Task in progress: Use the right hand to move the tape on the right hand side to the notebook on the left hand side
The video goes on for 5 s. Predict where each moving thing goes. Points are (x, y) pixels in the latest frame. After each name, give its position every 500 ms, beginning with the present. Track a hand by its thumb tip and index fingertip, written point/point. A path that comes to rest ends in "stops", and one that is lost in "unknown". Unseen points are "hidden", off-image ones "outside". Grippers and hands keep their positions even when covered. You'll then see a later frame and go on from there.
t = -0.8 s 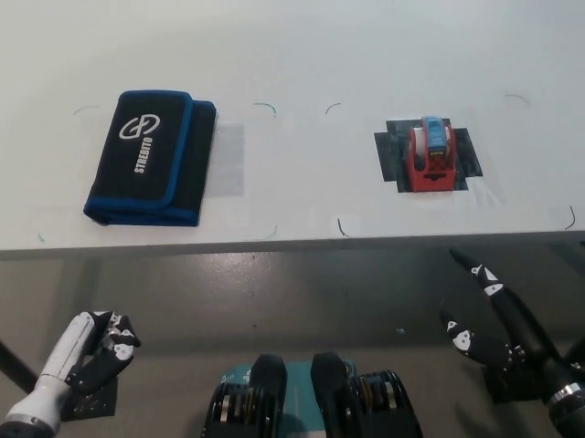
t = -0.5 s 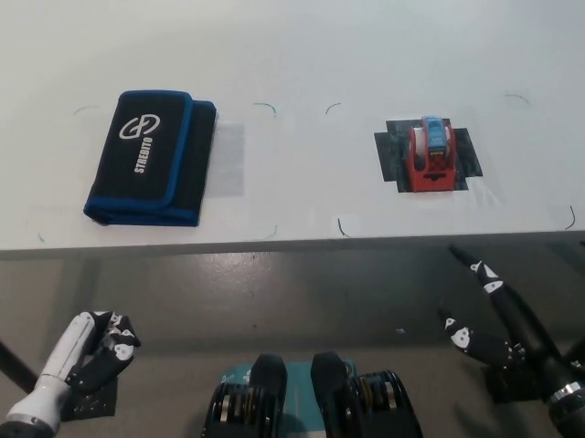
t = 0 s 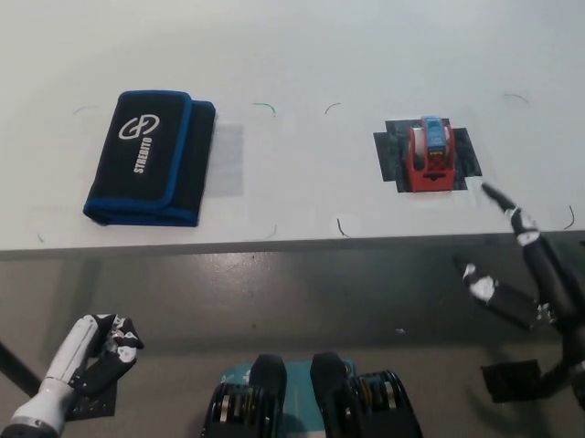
red tape dispenser: (431, 156) (431, 156) (431, 156) (431, 156) (432, 157) (434, 158) (429, 159) (412, 161) (389, 164) (357, 171) (307, 181)
left robot hand: (127, 320)/(119, 318) (124, 314)/(115, 313) (123, 313)/(113, 311) (122, 312)/(113, 310) (122, 308)/(113, 306) (122, 305)/(113, 302) (123, 306)/(114, 303) (123, 306)/(114, 304) (123, 304)/(115, 302) stops
right robot hand: (455, 257)/(483, 185) (451, 180)/(477, 113) (443, 112)/(472, 56) (441, 97)/(469, 53) (443, 115)/(463, 80) (442, 130)/(453, 101) (439, 131)/(438, 105) (420, 134)/(414, 108) (395, 138)/(388, 110) (361, 143)/(354, 115) (310, 152)/(300, 125)

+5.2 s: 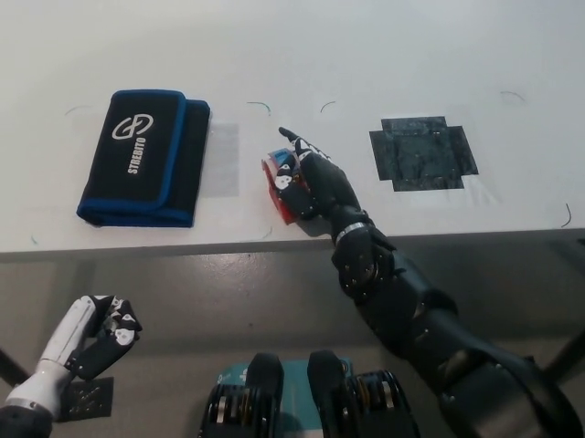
red tape dispenser: (289, 185) (280, 182) (271, 181) (257, 189) stops
left robot hand: (126, 302)/(117, 299) (127, 299)/(118, 297) (128, 298)/(119, 296) (128, 298)/(119, 296) (128, 298)/(119, 296) (128, 299)/(119, 296) (126, 299)/(118, 296) (126, 300)/(118, 297) (127, 303)/(118, 300) (127, 313)/(117, 310) (126, 318)/(116, 315)
right robot hand: (292, 156)/(280, 129) (277, 154)/(267, 125) (241, 176)/(257, 129) (215, 196)/(242, 140) (217, 193)/(246, 135) (234, 176)/(263, 113) (270, 156)/(298, 85) (347, 196)/(380, 122) (432, 295)/(467, 223) (440, 328)/(476, 258) (438, 334)/(471, 266)

